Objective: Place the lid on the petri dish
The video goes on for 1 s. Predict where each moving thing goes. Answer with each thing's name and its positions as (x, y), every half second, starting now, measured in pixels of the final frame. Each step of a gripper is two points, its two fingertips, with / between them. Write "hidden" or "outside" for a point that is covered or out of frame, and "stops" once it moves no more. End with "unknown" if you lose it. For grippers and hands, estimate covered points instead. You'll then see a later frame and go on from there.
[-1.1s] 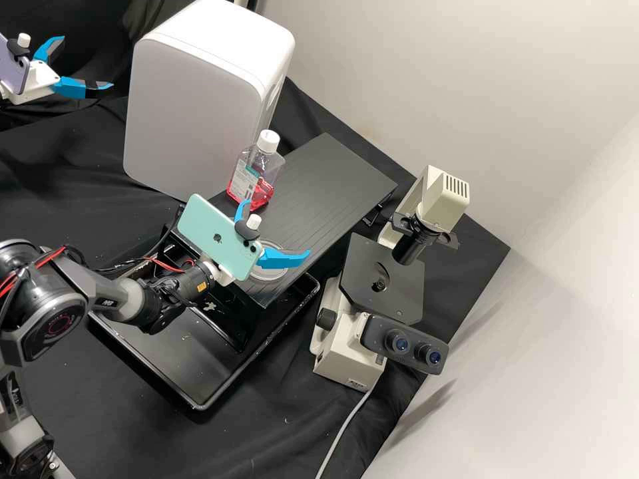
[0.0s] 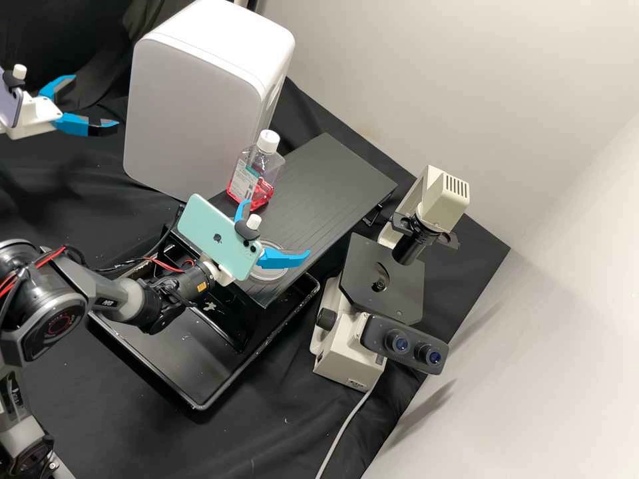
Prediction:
robot's left gripper: (112, 127)/(70, 84) (108, 168)/(74, 124) (90, 222)/(76, 167)

